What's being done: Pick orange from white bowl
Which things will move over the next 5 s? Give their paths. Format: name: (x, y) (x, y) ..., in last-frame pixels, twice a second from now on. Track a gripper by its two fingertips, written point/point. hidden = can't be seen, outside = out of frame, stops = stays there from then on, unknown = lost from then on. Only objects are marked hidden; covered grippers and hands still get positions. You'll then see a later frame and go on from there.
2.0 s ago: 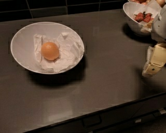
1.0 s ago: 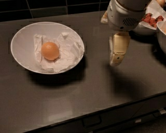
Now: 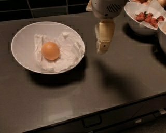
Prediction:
robot gripper: (101, 53)/(88, 10) (89, 48)/(75, 7) (78, 42)/(62, 4) (74, 45)/(59, 11) (70, 48)/(55, 18) (67, 51)/(52, 23) (64, 51)/(49, 24) (58, 53)/(44, 28) (53, 52)/(41, 32) (52, 53)/(41, 35) (52, 54)/(42, 37)

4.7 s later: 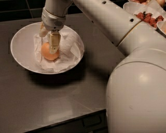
robot gripper: (52, 53)/(42, 36) (52, 54)/(42, 37) (52, 55)/(41, 39) (51, 56)/(41, 41) (51, 58)/(41, 43) (52, 60)/(41, 44) (52, 60)/(42, 45) (52, 59)/(42, 45) (52, 57)/(41, 43) (51, 55)/(41, 41) (51, 55)/(41, 43)

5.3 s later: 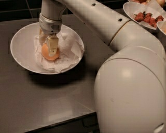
robot gripper: (52, 56)/(42, 44) (53, 58)/(44, 44) (54, 59)/(44, 45) (53, 59)/(44, 46) (53, 59)/(44, 46) (53, 59)/(44, 45) (53, 59)/(45, 45) (54, 59)/(45, 46) (54, 59)/(45, 46) (53, 59)/(45, 45) (53, 57)/(45, 44)

